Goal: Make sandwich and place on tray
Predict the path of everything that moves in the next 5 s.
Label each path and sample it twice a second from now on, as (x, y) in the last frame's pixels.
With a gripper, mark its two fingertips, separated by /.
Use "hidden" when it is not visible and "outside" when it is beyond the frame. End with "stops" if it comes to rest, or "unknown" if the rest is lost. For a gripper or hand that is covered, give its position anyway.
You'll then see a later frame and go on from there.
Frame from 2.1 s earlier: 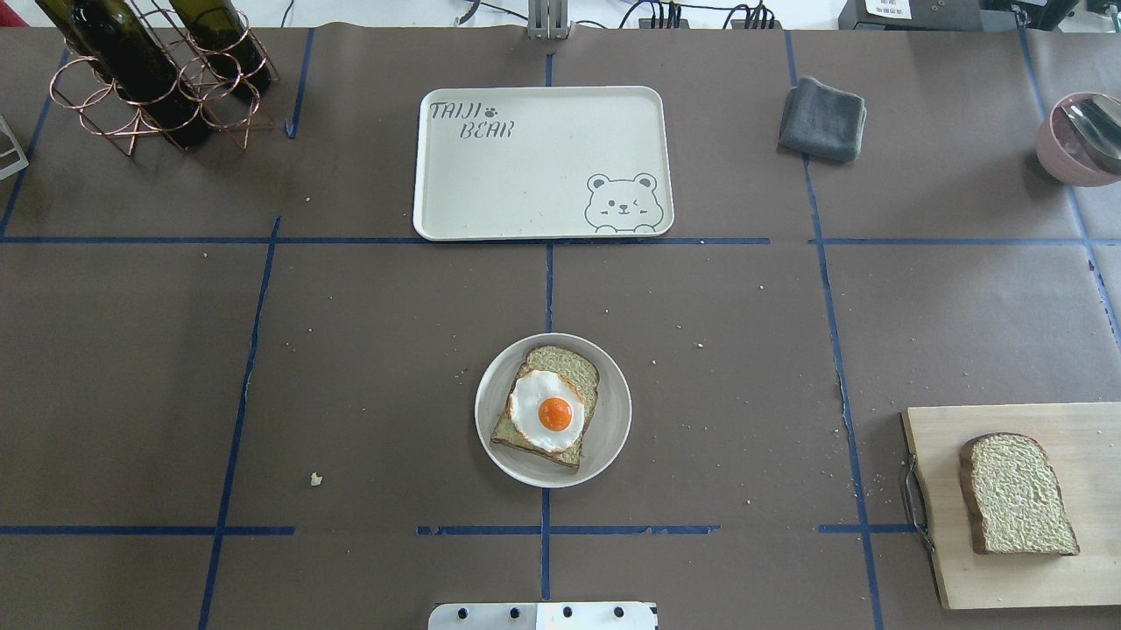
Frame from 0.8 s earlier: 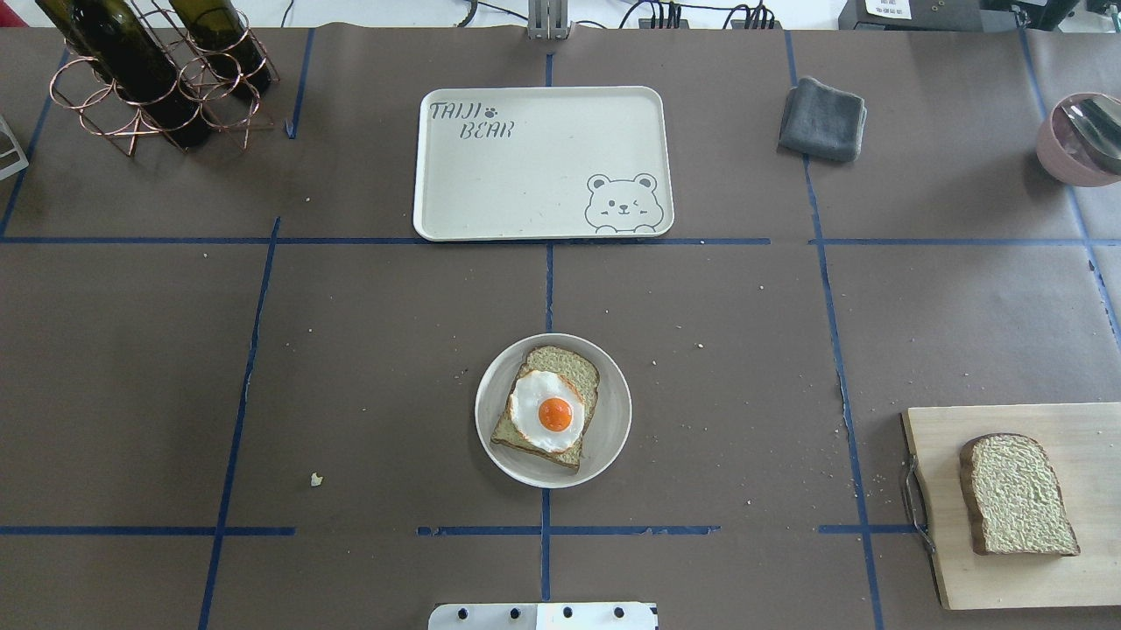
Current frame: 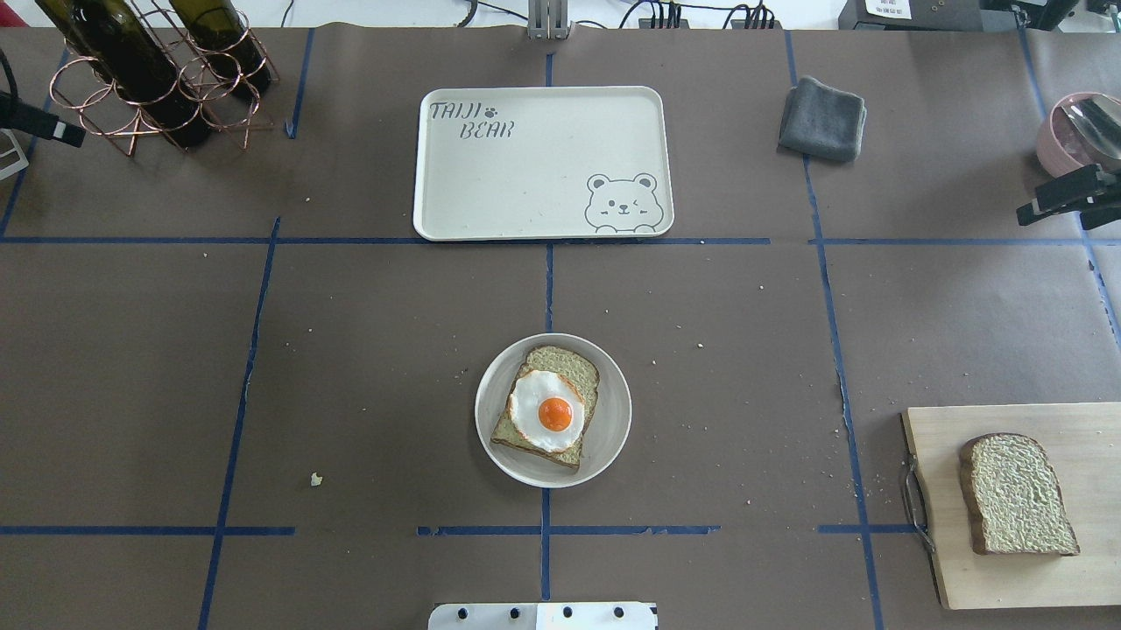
plain bread slice: (1018, 495) (1018, 495) (1018, 495) (1018, 495) (1018, 495) (1012, 491) (996, 478) (980, 465) (967, 448) (900, 391) (779, 327)
robot's left gripper: (32, 122)/(84, 141) (147, 173)/(203, 169) (210, 215)/(268, 205) (219, 220)/(277, 210) stops
robot's right gripper: (1021, 222)/(1080, 226) (1001, 321)/(1060, 328) (988, 418)/(1051, 422) (1009, 464)/(1073, 464) (1016, 482)/(1075, 481) (1035, 485)/(1041, 485) (1031, 481)/(1032, 481) (1015, 466)/(1016, 466) (1012, 435)/(1013, 435) (953, 380)/(954, 380) (814, 310)/(814, 310)

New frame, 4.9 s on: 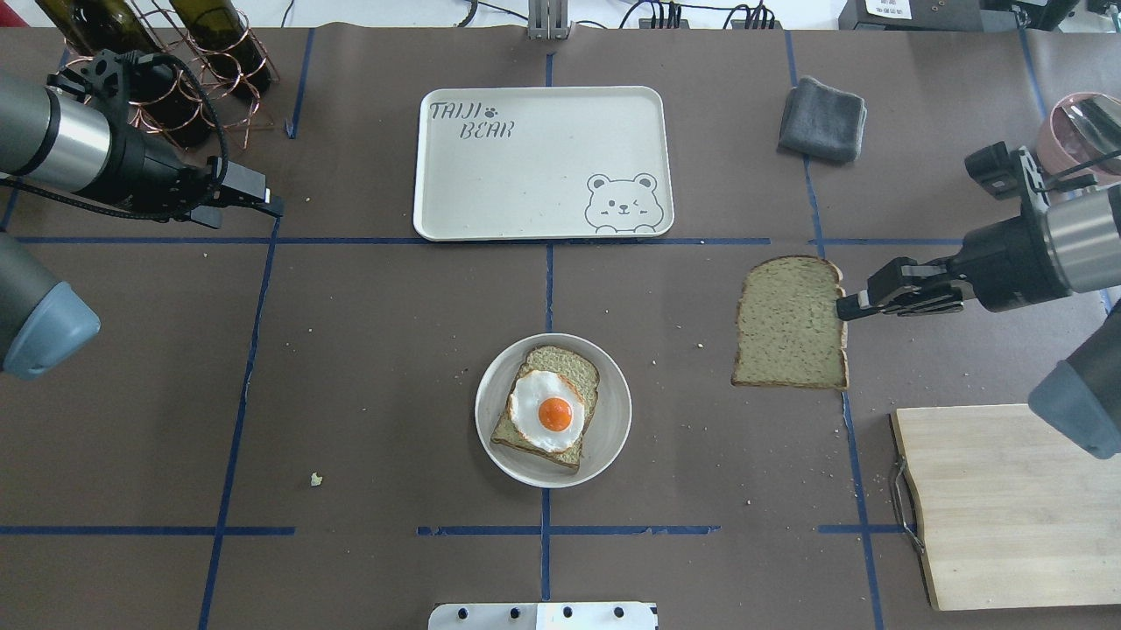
plain bread slice: (790, 324) (699, 354) (609, 384) (542, 405) (546, 400) (549, 395) stops
robot's left gripper: (223, 220)/(280, 210) (224, 219)/(281, 209) (224, 219)/(282, 209) (226, 218)/(283, 208) (246, 215)/(303, 202) (320, 249)/(379, 234) (389, 321)/(451, 306) (431, 384)/(488, 374) (457, 421)/(491, 416) (472, 425)/(490, 422) (481, 424)/(497, 422)
robot's right gripper: (833, 312)/(834, 312) (656, 348)/(657, 348) (577, 393)/(578, 393) (584, 394)/(585, 394) (584, 366)/(609, 372) (604, 305)/(658, 325) (695, 257)/(756, 272) (785, 257)/(852, 255) (840, 244)/(907, 240) (858, 236)/(925, 235) (861, 236)/(928, 235)

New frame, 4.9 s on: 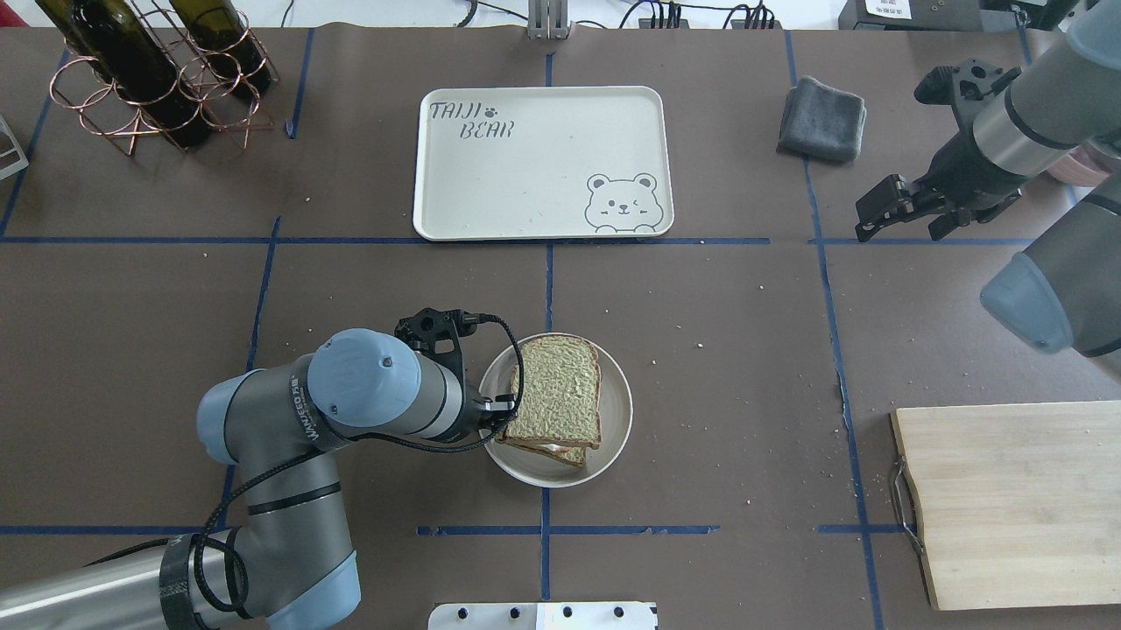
plain bread slice: (554, 392) (568, 395) (579, 361) (566, 271) (548, 178) (532, 126) (531, 112) stops
round white plate: (555, 409) (565, 413) (577, 379) (568, 297) (555, 202) (539, 148) (538, 137) stops
bread slice with fried egg: (550, 408) (560, 411) (570, 378) (562, 299) (550, 205) (537, 153) (536, 140) stops
robot's left gripper: (480, 424)/(497, 422) (494, 421)/(497, 421) (513, 407)/(516, 406) (501, 333)/(504, 331) (500, 246)/(502, 243) (497, 194)/(499, 191) (502, 182)/(506, 174) (482, 200)/(508, 158) (406, 198)/(445, 154) (308, 146)/(356, 111) (129, 100)/(195, 95)
robot's right gripper: (861, 236)/(928, 235) (866, 238)/(934, 236) (911, 238)/(978, 231) (1004, 245)/(1070, 231) outside outside outside outside outside stops

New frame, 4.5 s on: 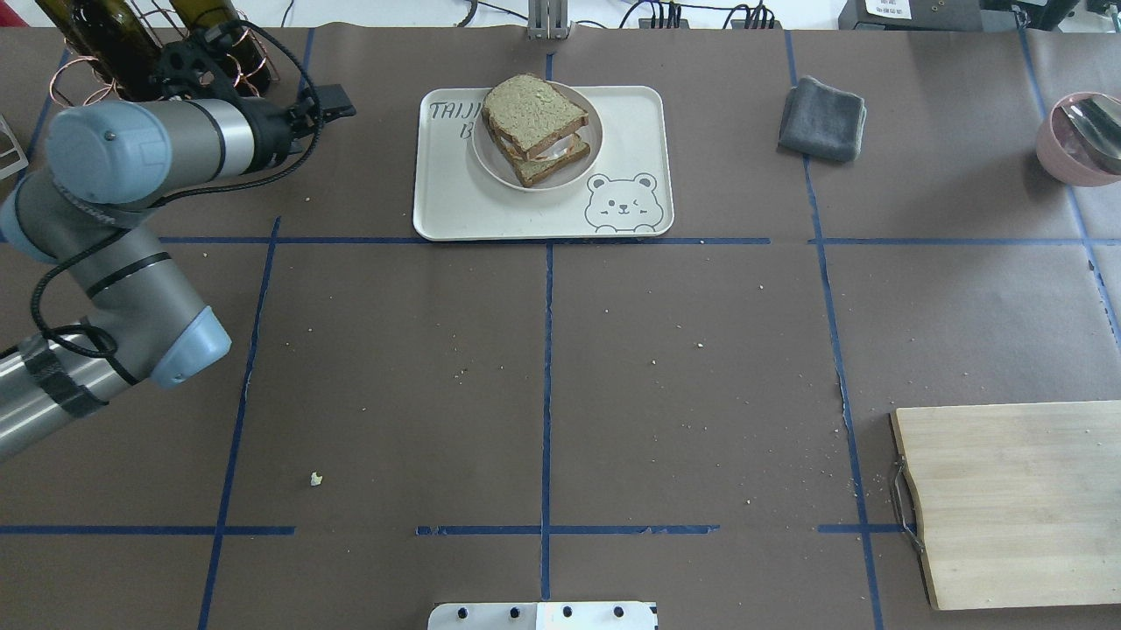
robot's left gripper: (298, 143)/(347, 109) (117, 97)/(184, 94) outside/(19, 85) outside outside outside outside outside outside stops

